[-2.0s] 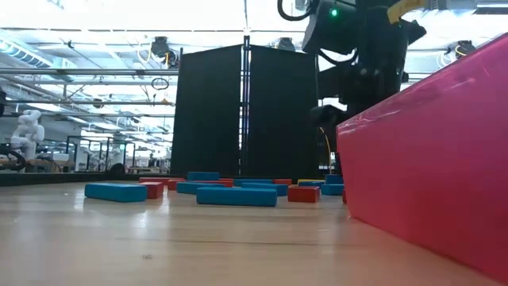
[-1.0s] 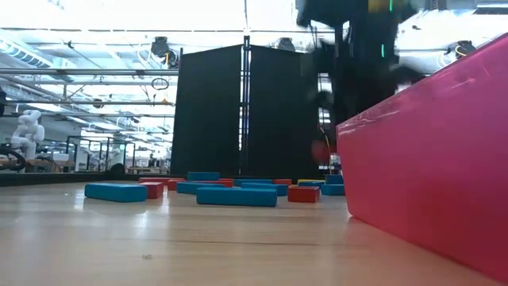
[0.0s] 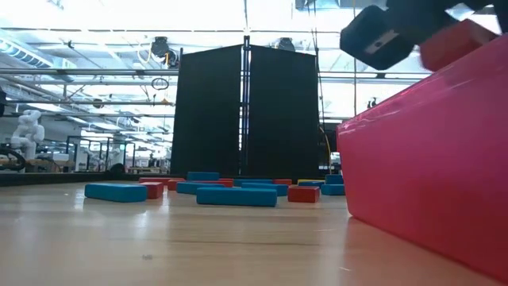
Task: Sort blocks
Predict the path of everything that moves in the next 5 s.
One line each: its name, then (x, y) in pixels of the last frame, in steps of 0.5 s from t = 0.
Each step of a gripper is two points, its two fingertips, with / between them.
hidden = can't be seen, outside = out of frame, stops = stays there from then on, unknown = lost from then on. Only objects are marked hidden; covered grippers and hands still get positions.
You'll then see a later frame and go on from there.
blue block: hidden hidden hidden hidden hidden hidden (346, 164) (286, 49) hidden hidden (260, 2)
right gripper: (435, 70)/(488, 52) (406, 98)/(448, 89) (352, 85)/(371, 84) (356, 163)/(381, 165) (358, 186)/(384, 187) (361, 189)/(377, 190) (345, 172)/(356, 174) (283, 45)/(289, 43) outside outside (258, 0)/(266, 2)

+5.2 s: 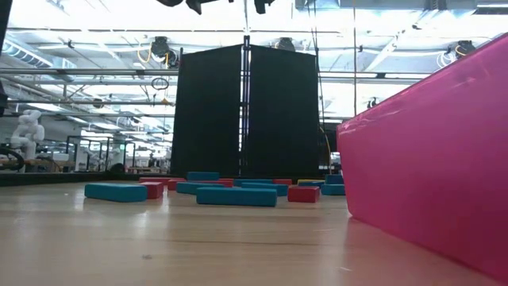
blue block: (260, 2) (260, 1) (252, 1) (208, 4) (164, 6) (138, 8) hidden hidden hidden hidden hidden
left gripper: outside outside outside outside outside (136, 3)/(154, 8) outside outside outside (130, 100)/(135, 97) (117, 135)/(129, 133)
right gripper: (258, 0)/(266, 2) outside outside outside outside outside outside outside outside (321, 15)/(327, 13) (327, 17)/(333, 16)

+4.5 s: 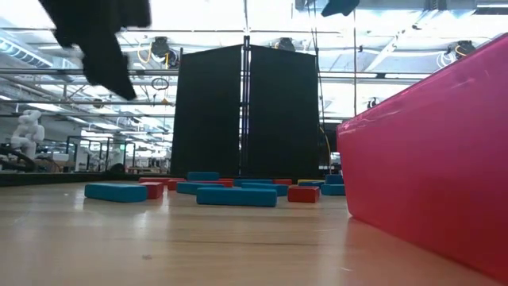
blue block: (116, 192) (125, 192) (134, 191) (138, 190) (138, 190) (155, 161) (95, 81) hidden hidden hidden hidden
red block: (150, 190) (152, 190) (155, 190) (156, 190) (156, 190) (165, 188) (171, 188) stops
left gripper: (130, 100)/(135, 97) (117, 135)/(129, 133) (103, 170)/(123, 170) (104, 188)/(130, 187) (115, 196)/(145, 191) (145, 169)/(165, 165) (93, 88)/(104, 85) outside outside outside outside
right gripper: (321, 15)/(327, 13) (327, 17)/(333, 16) (333, 18)/(338, 18) (336, 19)/(341, 19) (337, 20)/(342, 20) (337, 20)/(342, 20) (336, 19)/(341, 19) (333, 17)/(338, 18) (327, 35)/(332, 35) (321, 66)/(326, 65) (319, 132)/(331, 132)

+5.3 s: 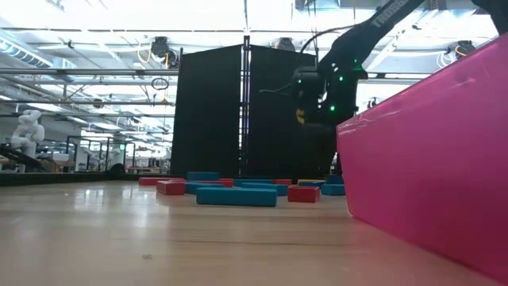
blue block: (338, 180) (327, 180) (317, 180) (317, 180) (315, 180) (292, 102) (270, 1) hidden hidden hidden hidden
blue block: (312, 187) (311, 187) (310, 187) (310, 187) (296, 187) stops
left gripper: outside outside outside outside outside (92, 64)/(110, 45) (186, 8)/(183, 0) outside outside outside outside
right gripper: (319, 176)/(335, 178) (314, 172)/(330, 173) (309, 171)/(327, 172) (310, 185)/(333, 184) (316, 186)/(325, 184) (302, 112)/(310, 108) (267, 5)/(272, 2) outside outside outside outside

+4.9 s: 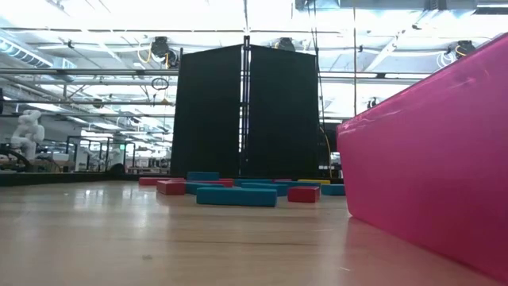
right gripper: outside outside outside outside outside outside outside (325, 18)/(331, 18) (334, 74)/(339, 72) (338, 140)/(349, 139) (336, 187)/(357, 191)

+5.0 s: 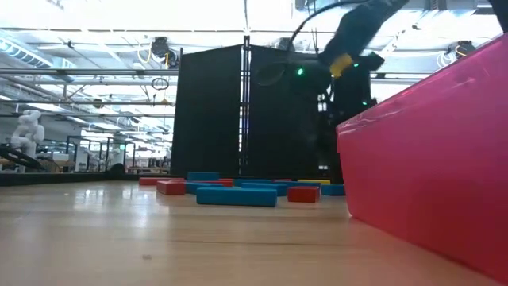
blue block: (337, 190) (340, 188) (313, 123) (276, 18) (273, 3) (267, 7) (266, 7) (266, 6) (264, 8) (258, 11) (247, 14)
left gripper: outside outside (122, 67)/(142, 37) (195, 41)/(220, 15) outside (242, 6)/(243, 0) (248, 9)/(248, 0) (252, 9)/(252, 0) (259, 8)/(258, 0) (259, 7)/(258, 1) (250, 8)/(249, 3)
right gripper: (336, 187)/(357, 191) (342, 188)/(353, 190) (316, 124)/(324, 126) (277, 21)/(282, 20) (270, 4)/(274, 2) (264, 9)/(268, 5) (262, 10)/(266, 5) (262, 10)/(266, 5) (260, 11)/(264, 5) (265, 20)/(266, 13) (284, 37)/(278, 31)

